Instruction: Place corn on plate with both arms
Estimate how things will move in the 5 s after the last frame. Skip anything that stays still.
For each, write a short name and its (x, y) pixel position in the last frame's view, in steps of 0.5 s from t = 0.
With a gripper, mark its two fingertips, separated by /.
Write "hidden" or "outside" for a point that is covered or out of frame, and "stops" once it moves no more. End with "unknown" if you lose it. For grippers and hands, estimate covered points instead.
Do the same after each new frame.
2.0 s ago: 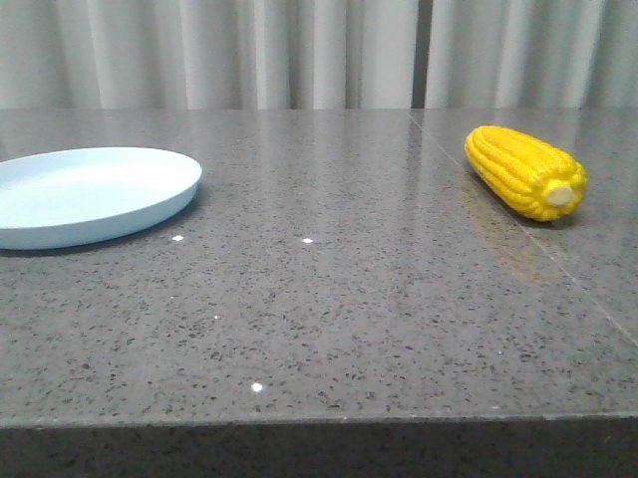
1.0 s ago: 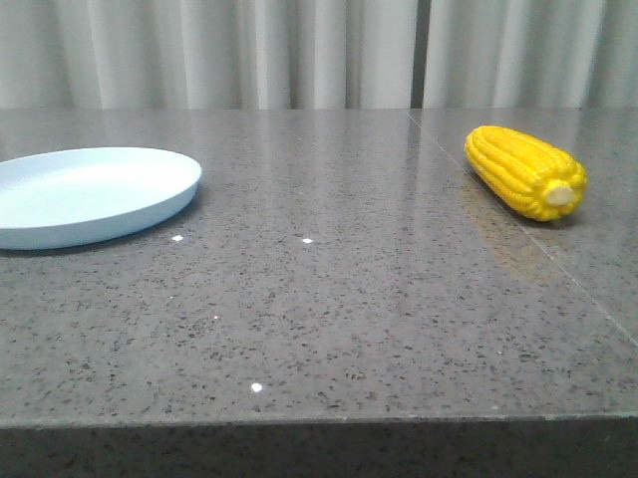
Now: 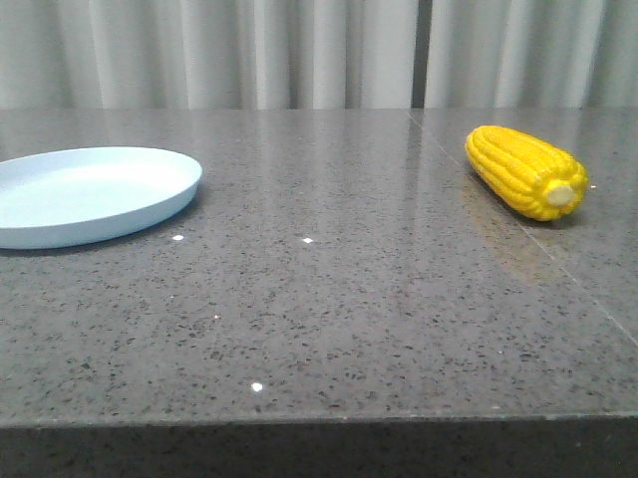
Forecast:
light blue plate: (74, 197) (74, 197) (74, 197) (74, 197) (74, 197) (84, 194) (178, 169) (284, 169) (295, 198) stops
robot's left gripper: outside outside outside outside outside outside (72, 78)/(74, 78) (187, 162)/(189, 162) (154, 155)/(201, 142) outside/(9, 35) outside

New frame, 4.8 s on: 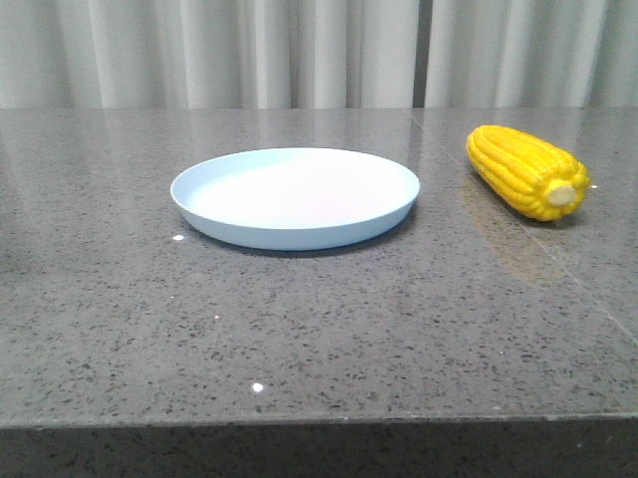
yellow corn cob: (526, 172) (526, 172) (526, 172) (526, 172) (526, 172) (524, 172) (502, 135) (432, 61) (366, 121) (330, 171) (330, 171)
robot's right gripper: outside outside outside outside (520, 78)/(598, 92) (474, 159)/(546, 176) (488, 157)/(533, 168) (397, 52)/(447, 61) (303, 153)/(355, 159) (290, 156)/(367, 165) (430, 22)/(453, 26)

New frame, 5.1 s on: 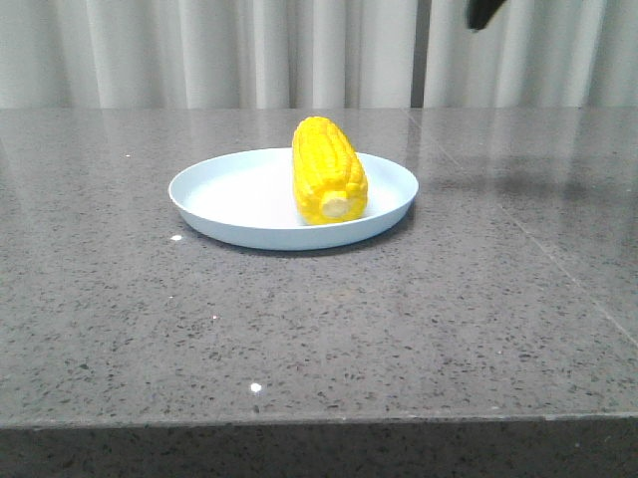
robot's right gripper: (485, 12)/(486, 13) outside outside outside outside outside outside outside outside outside outside

